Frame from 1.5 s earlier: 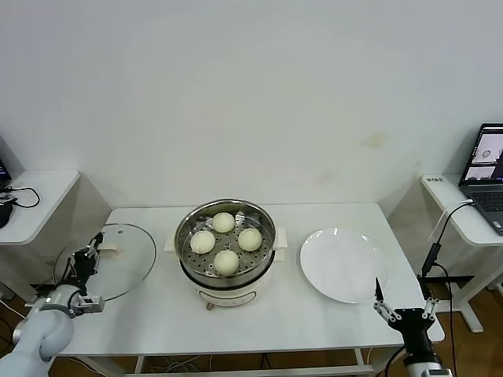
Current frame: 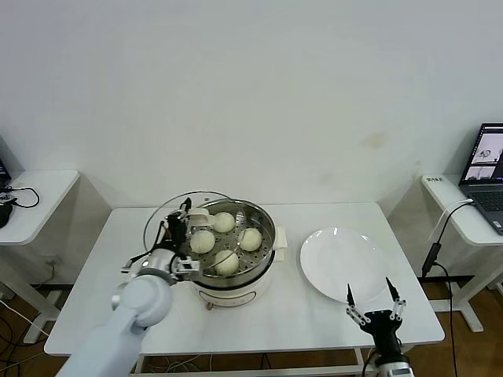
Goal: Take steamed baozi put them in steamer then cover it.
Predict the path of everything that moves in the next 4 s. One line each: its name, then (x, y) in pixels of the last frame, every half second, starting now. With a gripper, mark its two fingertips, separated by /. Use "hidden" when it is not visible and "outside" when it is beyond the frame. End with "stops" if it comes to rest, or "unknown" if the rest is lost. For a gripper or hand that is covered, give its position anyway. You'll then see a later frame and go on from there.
glass lid with white handle: (196, 232) (211, 235) (225, 238) stops
robot's left gripper: (187, 201)/(188, 203) (217, 201)/(217, 204) (222, 207)/(223, 209) (218, 207)/(219, 210) (218, 204)/(219, 212) (213, 201)/(218, 223) (202, 220)/(218, 245) (146, 259)/(185, 270) (114, 303)/(154, 303)
robot's right gripper: (388, 278)/(352, 283) (382, 281)/(347, 286) (381, 283)/(346, 289) (378, 285)/(344, 291) (375, 285)/(340, 291) (374, 287)/(339, 293) (377, 290)/(342, 296) (370, 295)/(337, 303) (357, 306)/(326, 316)

